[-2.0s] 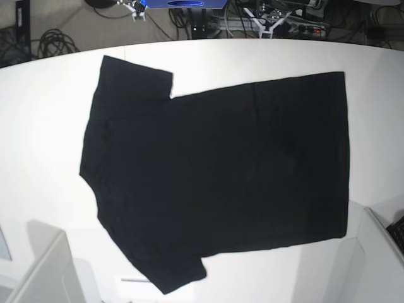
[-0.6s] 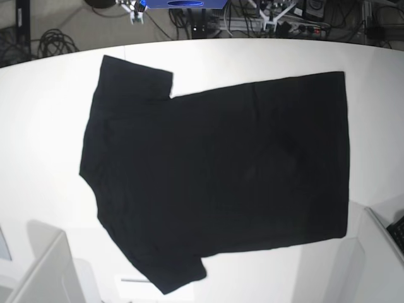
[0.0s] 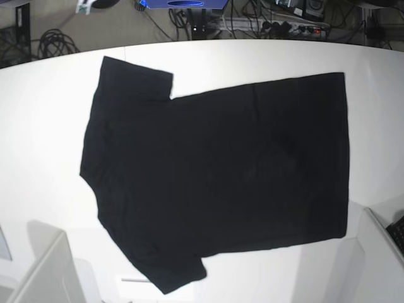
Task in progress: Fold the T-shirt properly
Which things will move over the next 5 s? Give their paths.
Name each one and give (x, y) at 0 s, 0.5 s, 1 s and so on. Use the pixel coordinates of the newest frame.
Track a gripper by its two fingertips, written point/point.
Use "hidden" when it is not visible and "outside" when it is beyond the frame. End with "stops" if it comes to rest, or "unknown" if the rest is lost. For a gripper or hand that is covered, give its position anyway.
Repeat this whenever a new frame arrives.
black T-shirt: (211, 169) (211, 169) (211, 169) (211, 169) (211, 169) (211, 169) (211, 169) (211, 169) (211, 166) (210, 161) (209, 151)
robot's left gripper: outside (292, 15)/(292, 15) (298, 45)/(298, 45) (340, 61)/(315, 62) (353, 59)/(334, 64) (357, 63)/(341, 70) (353, 69)/(338, 77) (344, 81)/(330, 90) (335, 86)/(334, 87) (338, 80)/(337, 81) (343, 67)/(342, 67)
robot's right gripper: outside (57, 30)/(57, 30) (63, 87)/(55, 83) (86, 114)/(76, 106) (94, 102)/(84, 94) (107, 101)/(97, 95) (106, 94)/(106, 94) (106, 94)/(105, 93) (106, 94)/(105, 94) (105, 86)/(105, 86) (98, 64)/(97, 64)

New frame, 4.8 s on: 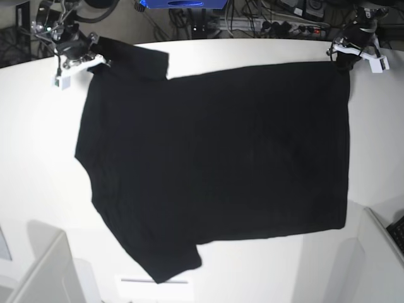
black T-shirt: (209, 154) (208, 147) (209, 148) (210, 154) (212, 161) (215, 169) (216, 174) stops
robot's left gripper: (341, 73)/(341, 73) (338, 67)/(337, 68) (338, 85)/(338, 85) (339, 100)/(338, 100) (342, 112)/(342, 113) (342, 117)/(342, 117) (348, 125)/(347, 125) (350, 132)/(349, 132) (350, 132)/(349, 132) (350, 132)/(349, 133) (357, 128)/(345, 138)
robot's right gripper: (97, 75)/(96, 75) (98, 72)/(97, 72) (95, 100)/(94, 100) (98, 131)/(97, 131) (106, 145)/(106, 145) (112, 165)/(112, 165) (108, 172)/(107, 172) (108, 174)/(107, 174) (107, 179)/(107, 178) (107, 181)/(107, 180) (111, 182)/(103, 176)

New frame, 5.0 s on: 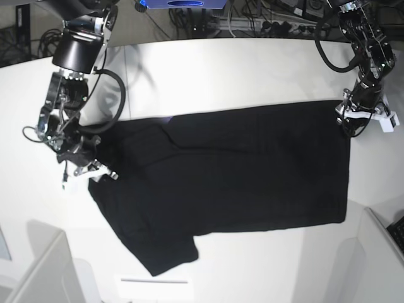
black T-shirt: (217, 177) (217, 177) (217, 177) (217, 177) (217, 177) (217, 177) (217, 174) (215, 153) (213, 124) (213, 120) (213, 120)
robot's left gripper: (357, 128)/(345, 138) (384, 102)/(370, 114) (377, 83)/(364, 95) (377, 87)/(364, 99) (360, 96)/(349, 108) (349, 112)/(338, 124) (341, 118)/(340, 119) (347, 95)/(346, 96) (350, 75)/(349, 75) (350, 72)/(349, 73) (402, 67)/(384, 80)
robot's right gripper: (111, 182)/(103, 176) (86, 149)/(79, 137) (81, 131)/(76, 117) (84, 145)/(80, 131) (89, 145)/(85, 133) (90, 137)/(89, 136) (90, 136)/(90, 136) (83, 109)/(83, 108) (80, 78)/(80, 77) (86, 81)/(78, 67) (61, 87)/(54, 72)

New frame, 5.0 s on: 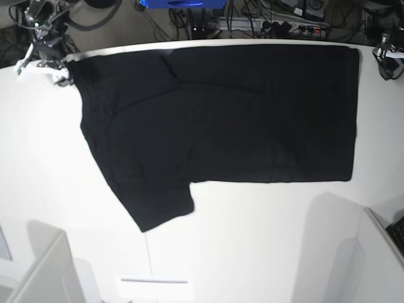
robot's left gripper: (402, 67)/(384, 80) (392, 93)/(392, 93) (392, 99)/(392, 99) (392, 99)/(392, 99) (387, 94)/(387, 94) (399, 128)/(386, 134) (369, 167)/(347, 176) (353, 178)/(331, 184) (343, 175)/(342, 176) (354, 175)/(353, 175) (359, 166)/(358, 167)
robot's right gripper: (61, 87)/(54, 72) (92, 163)/(80, 151) (112, 206)/(95, 194) (125, 205)/(106, 198) (126, 200)/(113, 196) (121, 196)/(121, 196) (123, 198)/(122, 197) (122, 197)/(122, 197) (118, 196)/(117, 195) (101, 192)/(100, 192) (110, 182)/(110, 182)

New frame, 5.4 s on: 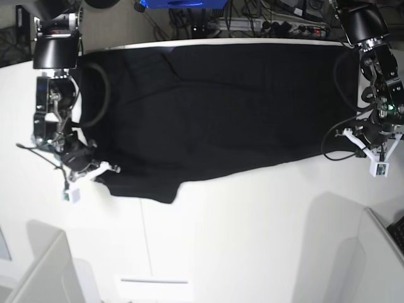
black T-shirt: (211, 112) (210, 104) (213, 90) (213, 87) (214, 85) stops
robot's left gripper: (357, 157)/(356, 157) (354, 145)/(353, 145) (363, 132)/(362, 132) (362, 122)/(361, 122) (360, 104)/(359, 104) (360, 103)/(359, 102) (360, 97)/(359, 96) (359, 92)/(358, 91) (390, 97)/(365, 95) (363, 100)/(363, 100) (360, 98)/(360, 98)
robot's right gripper: (104, 183)/(104, 183) (87, 170)/(86, 170) (71, 146)/(71, 146) (69, 123)/(69, 123) (80, 107)/(79, 107) (80, 96)/(80, 95) (81, 89)/(80, 88) (84, 85)/(81, 83) (78, 101)/(72, 97) (108, 104)/(108, 104) (107, 103)/(107, 103)

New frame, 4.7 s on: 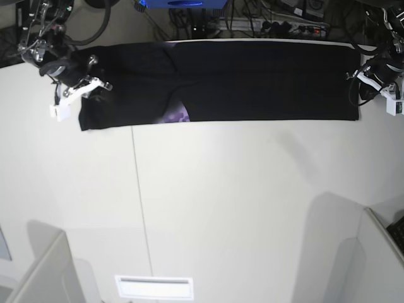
black T-shirt: (215, 82) (215, 82) (215, 82) (215, 82) (215, 82) (215, 82) (216, 87) (215, 102) (213, 119) stops
robot's left gripper: (361, 99)/(361, 99) (360, 99)/(360, 99) (361, 98)/(361, 98) (359, 98)/(358, 98) (344, 99)/(344, 99) (344, 100)/(344, 100) (336, 93)/(336, 93) (334, 113)/(334, 113) (360, 140)/(360, 140) (391, 125)/(390, 125) (394, 121)/(392, 121)
robot's right gripper: (108, 105)/(108, 104) (107, 103)/(107, 103) (108, 104)/(107, 104) (110, 108)/(109, 107) (109, 108)/(109, 108) (99, 110)/(98, 110) (99, 101)/(99, 100) (95, 129)/(95, 129) (92, 149)/(92, 148) (82, 147)/(81, 146) (87, 141)/(87, 140)

